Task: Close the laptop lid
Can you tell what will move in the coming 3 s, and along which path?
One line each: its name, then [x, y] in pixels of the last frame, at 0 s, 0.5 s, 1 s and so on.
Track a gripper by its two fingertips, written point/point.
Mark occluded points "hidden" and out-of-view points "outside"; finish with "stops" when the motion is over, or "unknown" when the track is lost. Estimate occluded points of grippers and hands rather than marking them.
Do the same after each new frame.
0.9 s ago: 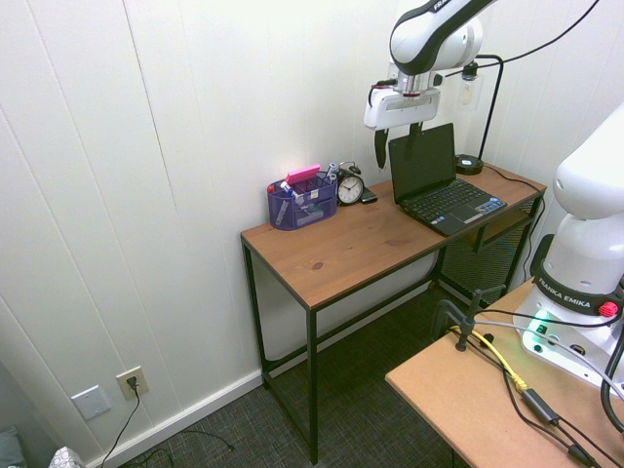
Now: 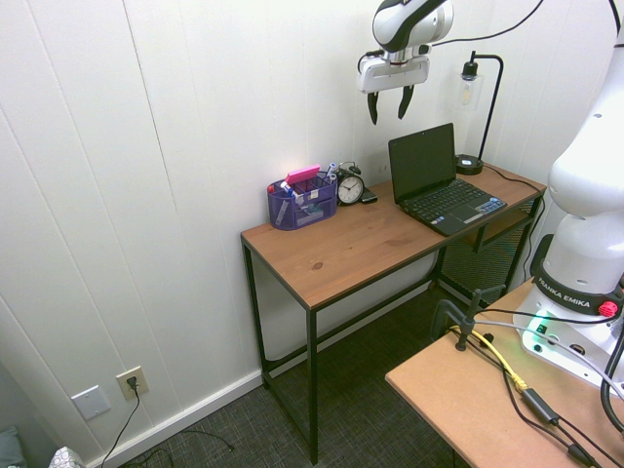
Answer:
robot gripper: [374, 125]/[400, 119] [389, 126]/[413, 122] [398, 132]/[417, 130] [405, 136]/[416, 135] [413, 140]/[418, 140] [428, 152]/[431, 152] [445, 167]/[448, 167]

